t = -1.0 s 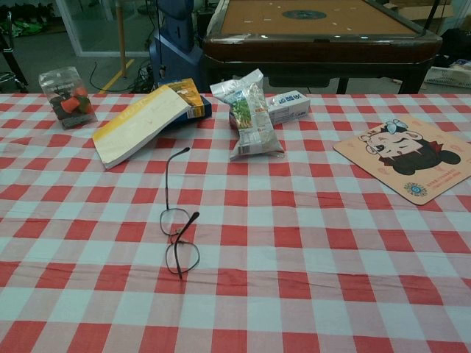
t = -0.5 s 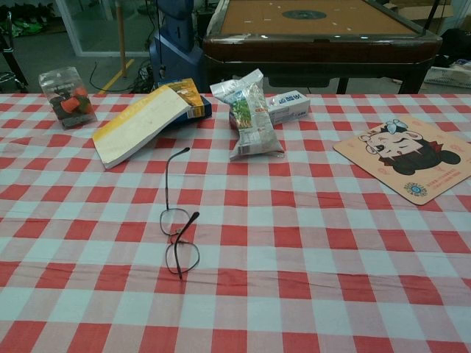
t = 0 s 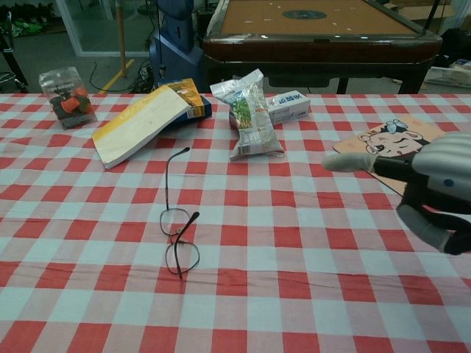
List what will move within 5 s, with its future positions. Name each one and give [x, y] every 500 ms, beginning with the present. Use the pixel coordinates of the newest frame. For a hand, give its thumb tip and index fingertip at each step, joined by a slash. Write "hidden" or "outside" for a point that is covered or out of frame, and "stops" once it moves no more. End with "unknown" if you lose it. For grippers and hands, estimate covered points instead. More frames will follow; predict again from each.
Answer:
right robot hand: [400, 209]/[323, 163] [258, 291]/[178, 274] [211, 268]/[149, 251] [203, 242]/[157, 225] [196, 239]/[156, 223] [194, 229]/[156, 214] [213, 204]/[174, 190] [224, 173]/[188, 159] [206, 162]/[170, 146] [190, 189]/[152, 172] [197, 215]/[155, 198]

